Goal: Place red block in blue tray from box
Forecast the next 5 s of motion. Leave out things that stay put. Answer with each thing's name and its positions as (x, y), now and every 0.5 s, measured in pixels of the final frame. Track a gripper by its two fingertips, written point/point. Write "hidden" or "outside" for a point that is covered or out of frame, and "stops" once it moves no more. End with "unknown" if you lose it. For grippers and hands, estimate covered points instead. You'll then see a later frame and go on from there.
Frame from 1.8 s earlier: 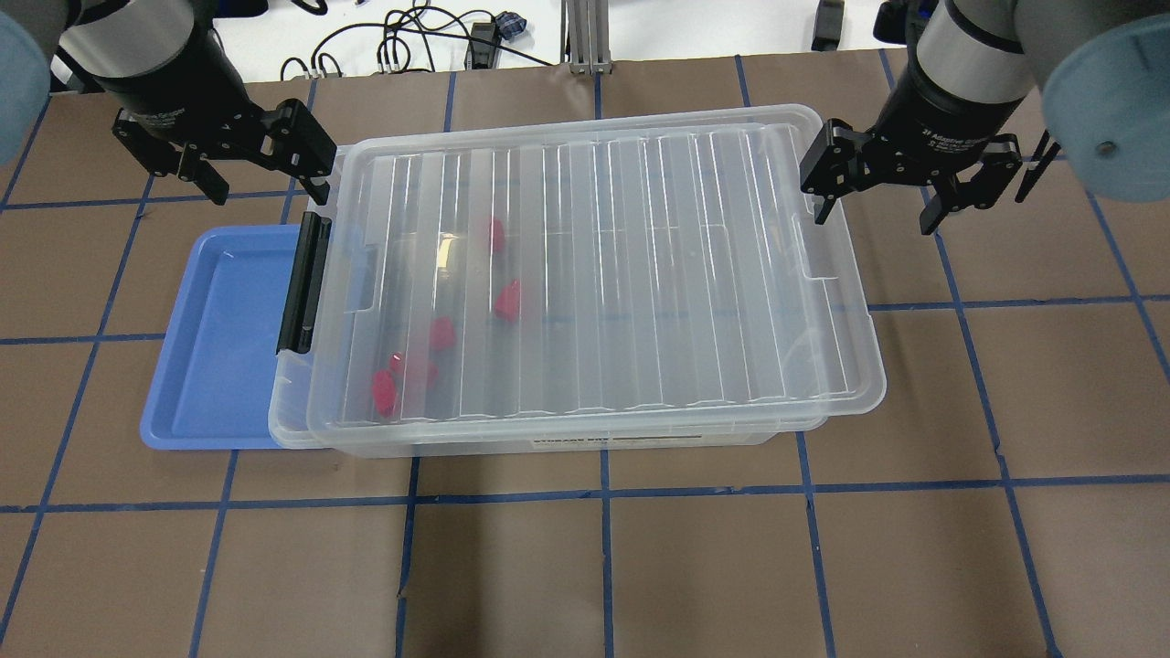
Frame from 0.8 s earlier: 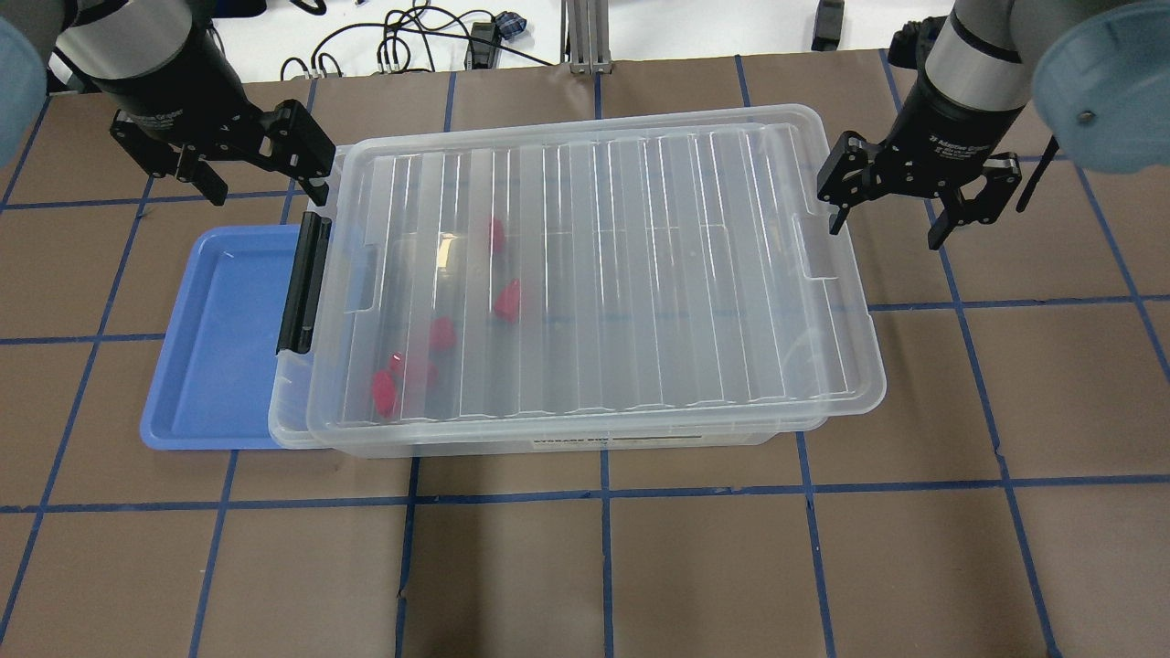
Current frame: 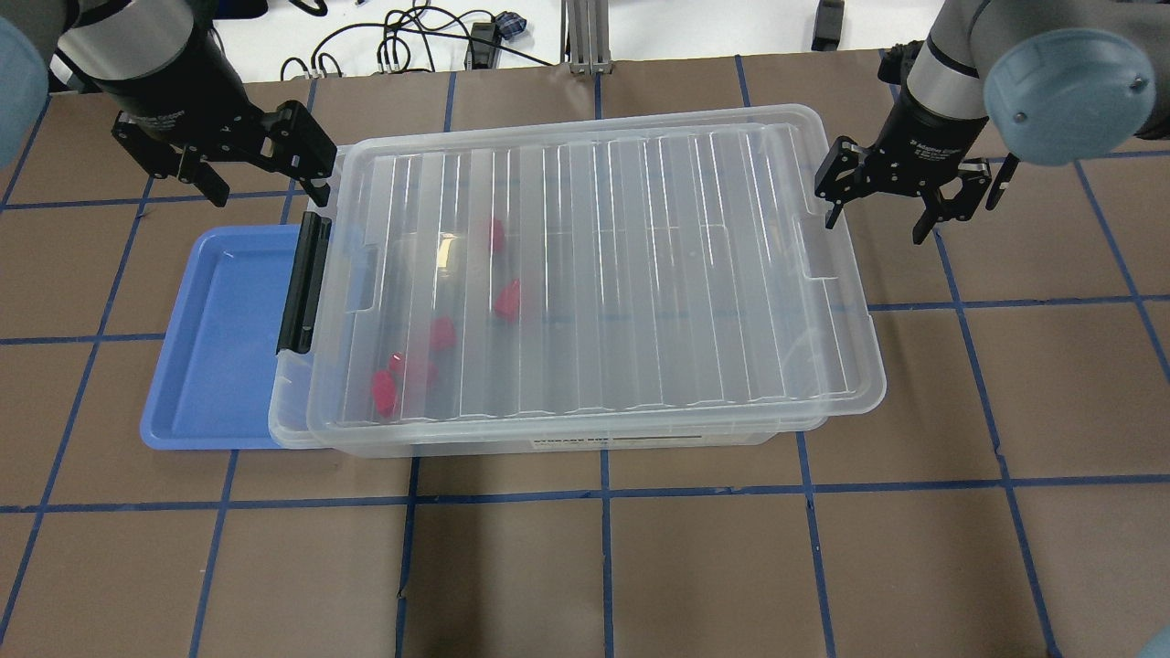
clear plastic lid: (589, 272) (589, 272) (590, 272) (599, 272) (629, 269) (673, 265) (704, 263) (726, 261) (748, 260) stops
robot's left gripper: (229, 198)/(322, 197) (231, 198)/(323, 197) (231, 199)/(324, 197) (232, 199)/(324, 198) (232, 199)/(324, 198) (231, 199)/(324, 198) (231, 200)/(323, 199) (234, 200)/(325, 200) (236, 200)/(327, 199) (266, 219)/(354, 222) (321, 251)/(399, 255)
robot's right gripper: (832, 224)/(913, 238) (831, 230)/(910, 241) (831, 232)/(909, 239) (847, 229)/(926, 231) (869, 218)/(948, 217) (907, 213)/(987, 212) (943, 207)/(1025, 209) (969, 205)/(1052, 206) (981, 201)/(1065, 201) stops

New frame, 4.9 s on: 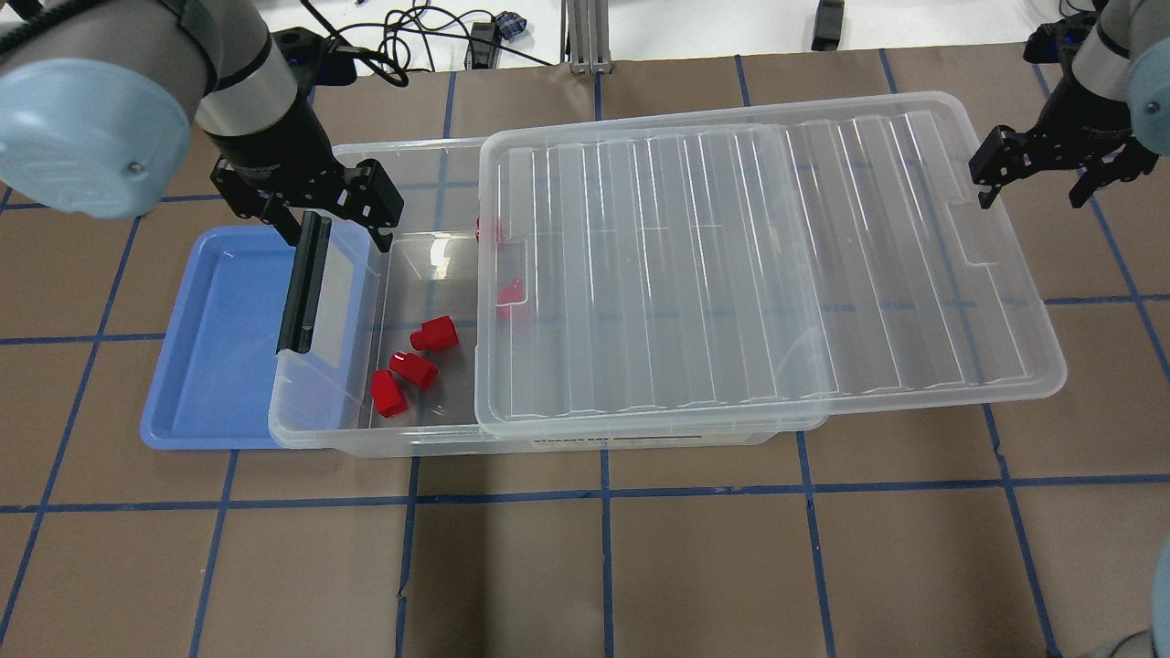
red block: (435, 334) (435, 334) (435, 334) (435, 334) (435, 334) (435, 334) (435, 334) (435, 335) (429, 329) (414, 295) (390, 264)
robot's left gripper: (312, 244)/(393, 248) (338, 278)/(411, 281) (354, 304)/(424, 307) (374, 310)/(439, 316) (392, 318)/(452, 329) (397, 320)/(453, 337) (402, 320)/(455, 340) (407, 325)/(453, 342) (422, 327)/(441, 334) (412, 295)/(433, 302) (384, 261)/(408, 265)
robot's right gripper: (987, 201)/(1072, 200) (990, 201)/(1074, 200) (994, 198)/(1079, 196) (1000, 190)/(1087, 188) (1023, 167)/(1118, 165) (999, 152)/(1099, 145) (982, 166)/(1080, 159) (978, 168)/(1076, 159) (948, 168)/(1042, 164) (938, 184)/(1030, 181) (936, 198)/(1027, 194)

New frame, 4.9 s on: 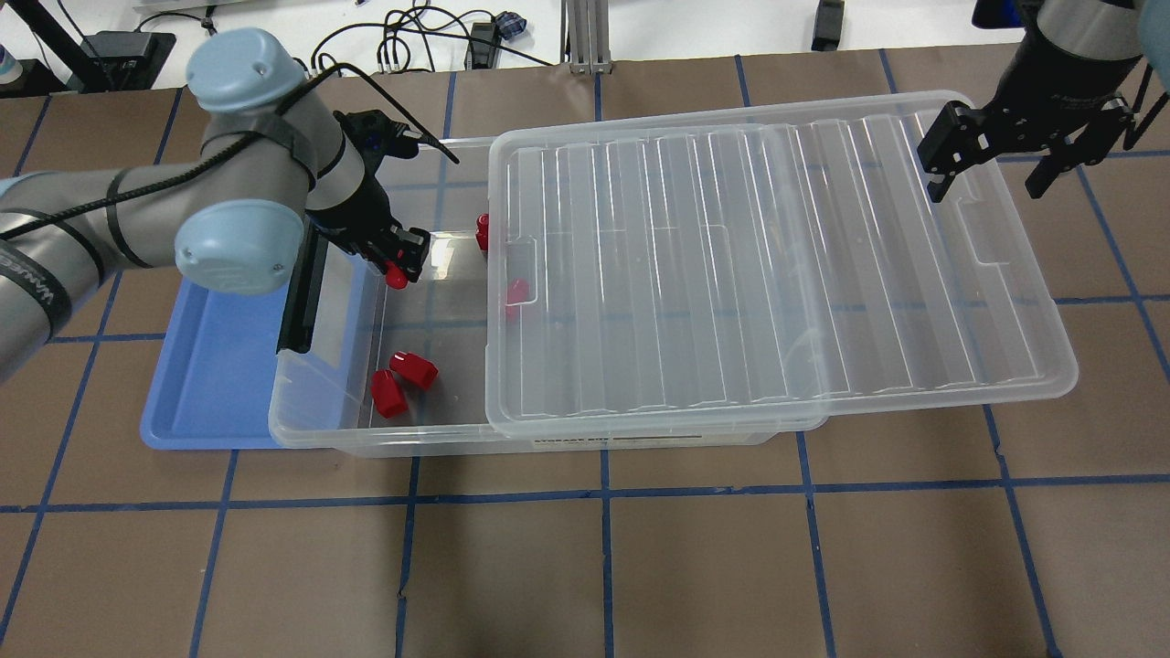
clear plastic lid: (764, 258) (764, 258) (764, 258) (764, 258) (764, 258) (764, 258) (764, 258) (764, 258) (764, 258) (757, 258) (737, 259)
red block: (399, 272) (349, 246) (209, 248) (205, 299) (234, 342) stops
robot's left gripper: (394, 271)/(417, 277) (334, 237)/(362, 238) (203, 249)/(230, 248) (192, 304)/(215, 302) (204, 325)/(229, 323) (172, 299)/(234, 295) (177, 239)/(252, 235) (244, 197)/(332, 203) stops
robot's right gripper: (936, 195)/(1028, 192) (935, 201)/(1026, 198) (936, 202)/(1027, 198) (943, 201)/(1033, 197) (961, 191)/(1051, 190) (1017, 198)/(1105, 197) (1054, 195)/(1141, 185) (1045, 213)/(1128, 202) (1034, 231)/(1116, 220) (1023, 238)/(1103, 228) (997, 238)/(1077, 232)

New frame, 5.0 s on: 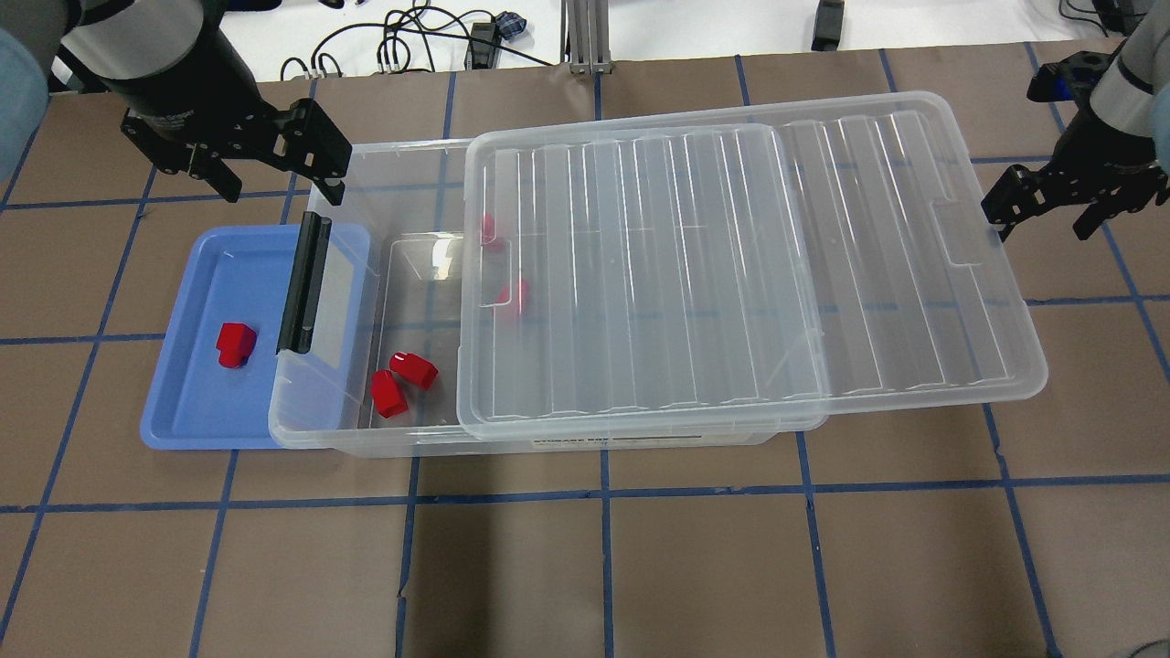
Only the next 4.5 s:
clear plastic lid: (737, 260) (707, 262) (661, 265) (619, 269) (591, 272) (581, 272) stops
robot's right gripper: (997, 238)/(1077, 232) (971, 236)/(1051, 234) (923, 234)/(1004, 236) (882, 234)/(962, 237) (849, 235)/(929, 239) (854, 214)/(936, 219) (863, 195)/(954, 204) (846, 216)/(942, 228) stops

